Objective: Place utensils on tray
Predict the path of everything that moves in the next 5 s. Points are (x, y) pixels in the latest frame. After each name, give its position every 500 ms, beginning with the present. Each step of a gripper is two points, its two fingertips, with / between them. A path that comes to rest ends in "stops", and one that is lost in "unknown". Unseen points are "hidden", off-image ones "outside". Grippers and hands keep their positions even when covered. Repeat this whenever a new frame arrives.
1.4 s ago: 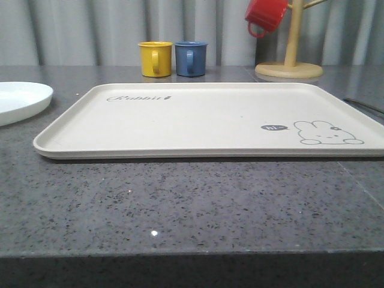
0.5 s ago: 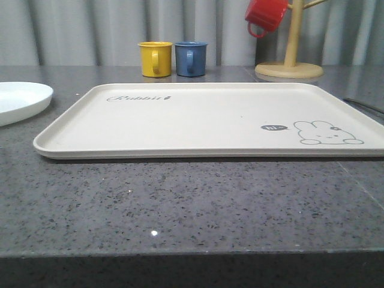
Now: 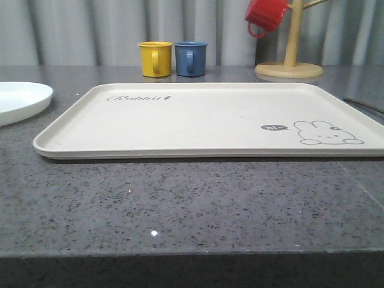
white round plate: (0, 103) (0, 103) (0, 103) (0, 103) (0, 103) (0, 103) (0, 103) (0, 103) (0, 103) (0, 102) (0, 93)
left gripper: outside outside outside outside outside outside outside (11, 112)/(1, 99) (14, 124)/(4, 108) (9, 125)/(3, 114) (6, 107)/(1, 98)

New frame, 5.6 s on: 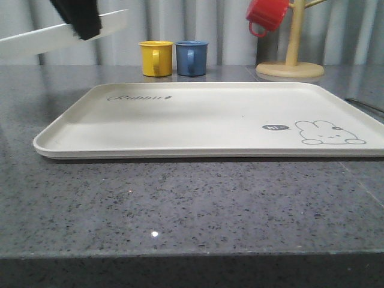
white round plate: (58, 37) (145, 76) (147, 89) (148, 103) (149, 113) stops
left gripper: (90, 38)/(83, 31) (178, 87)/(168, 76) (178, 85)/(166, 77) (177, 82)/(162, 76) (176, 79)/(160, 76) outside outside outside outside outside outside

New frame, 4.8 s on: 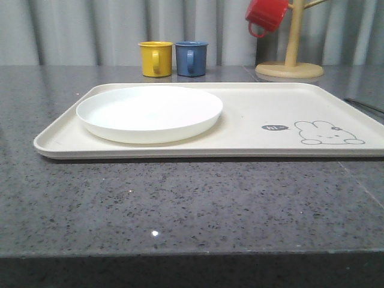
metal fork: (381, 112) (381, 112) (381, 112) (381, 112) (381, 112) (383, 110) (383, 61) (298, 86) (266, 107) (256, 116) (254, 116)
right gripper: outside outside outside (377, 109)/(383, 109) (377, 116)/(383, 116) (382, 116)/(383, 116) (379, 65)/(383, 66) (283, 86)/(290, 87) (254, 105)/(261, 106) (244, 102)/(263, 102) (238, 82)/(275, 81)

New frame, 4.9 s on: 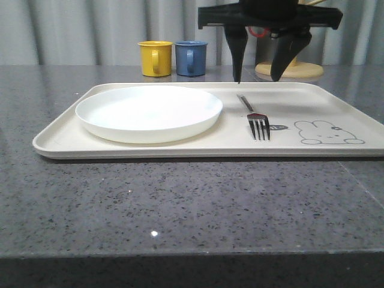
pair of metal chopsticks: hidden hidden hidden hidden hidden hidden (383, 54) (336, 61) (303, 73) (293, 99) (291, 114)
right gripper: (238, 82)/(275, 81) outside outside outside outside outside outside (308, 69)/(319, 70) (301, 78)/(312, 80) (291, 105)/(303, 106) (293, 111)/(311, 112)

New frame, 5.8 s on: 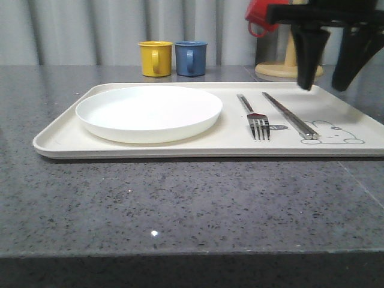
metal spoon: hidden hidden hidden hidden hidden hidden hidden (354, 80) (343, 102) (334, 117) (334, 117)
right gripper: (305, 90)/(339, 91) outside outside outside outside outside outside (349, 83)/(359, 84) (337, 104)/(347, 106) (323, 118)/(338, 118) outside

